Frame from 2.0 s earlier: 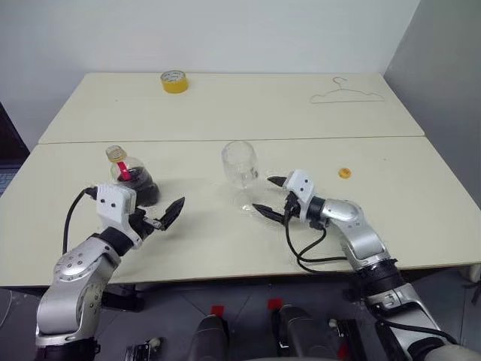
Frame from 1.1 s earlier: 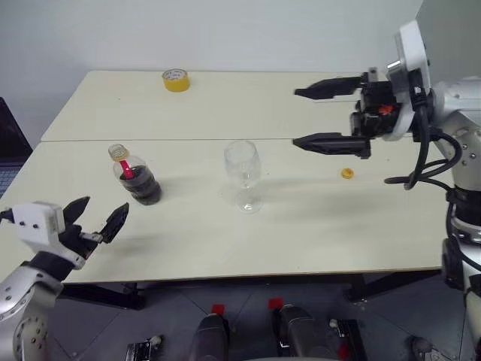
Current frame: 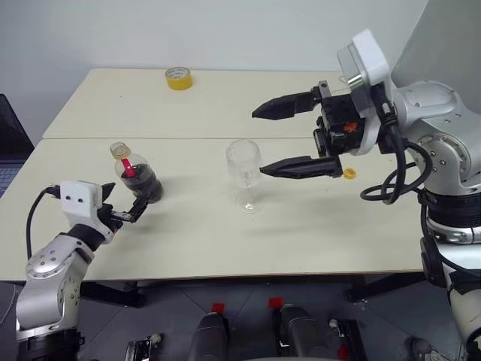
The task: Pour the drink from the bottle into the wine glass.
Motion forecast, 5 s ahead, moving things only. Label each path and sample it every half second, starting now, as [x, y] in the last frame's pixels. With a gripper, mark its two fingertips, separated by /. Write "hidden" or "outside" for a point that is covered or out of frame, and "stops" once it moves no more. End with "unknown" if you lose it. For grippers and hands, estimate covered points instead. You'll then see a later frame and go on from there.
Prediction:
plastic bottle of dark drink: [139, 173] [139, 173] [139, 173] [132, 162] [124, 152] [129, 126] [163, 109] [196, 114] [205, 118] [207, 124] [206, 124]
left gripper: [116, 183]/[151, 190] [119, 178]/[151, 187] [126, 172]/[159, 183] [121, 164]/[152, 173] [115, 156]/[145, 164] [120, 132]/[150, 141] [153, 114]/[177, 126] [184, 106]/[202, 130] [193, 105]/[205, 131] [199, 109]/[203, 133] [200, 108]/[201, 132]
right gripper: [252, 115]/[259, 170] [251, 122]/[258, 174] [250, 124]/[255, 174] [256, 123]/[259, 171] [262, 121]/[263, 168] [290, 115]/[283, 153] [298, 125]/[289, 159] [304, 119]/[293, 153] [303, 120]/[291, 154] [299, 124]/[288, 158] [297, 126]/[287, 160]

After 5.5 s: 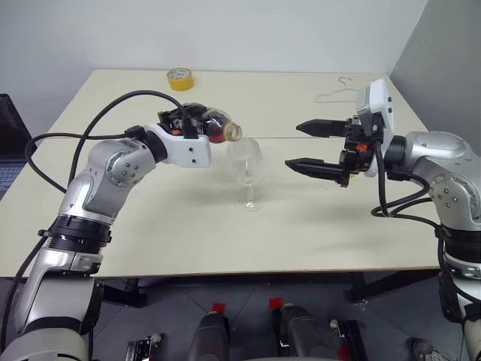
plastic bottle of dark drink: [205, 123] [203, 123] [204, 121] [204, 116] [205, 114] [204, 112] [204, 108] [185, 81] [160, 128] [147, 158] [149, 160]
left gripper: [201, 107]/[198, 131] [199, 106]/[195, 130] [200, 104]/[194, 129] [200, 98]/[193, 122] [201, 95]/[193, 119] [200, 94]/[194, 118] [198, 91]/[198, 116] [173, 77]/[197, 99] [149, 130]/[177, 142] [136, 162]/[167, 168] [135, 162]/[169, 168]
right gripper: [295, 128]/[285, 162] [294, 129]/[283, 164] [293, 131]/[283, 165] [293, 131]/[283, 165] [293, 131]/[282, 165] [292, 131]/[282, 165] [292, 132]/[281, 167] [291, 133]/[280, 168] [284, 135]/[276, 170] [279, 135]/[272, 172] [279, 135]/[272, 172]

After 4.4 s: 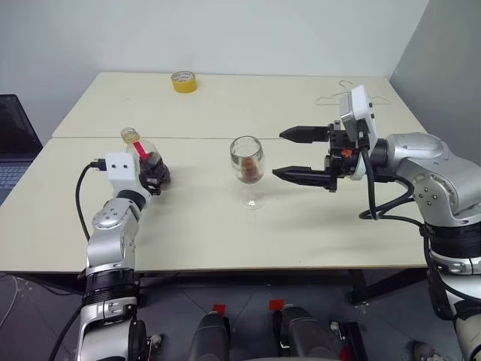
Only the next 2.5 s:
left gripper: [137, 162]/[167, 168] [135, 162]/[168, 168] [134, 162]/[170, 168] [118, 144]/[157, 149] [123, 111]/[162, 119] [129, 124]/[154, 156]
right gripper: [279, 135]/[272, 171] [279, 135]/[272, 172] [280, 135]/[272, 172] [280, 135]/[273, 170] [280, 133]/[272, 168] [319, 131]/[311, 165]

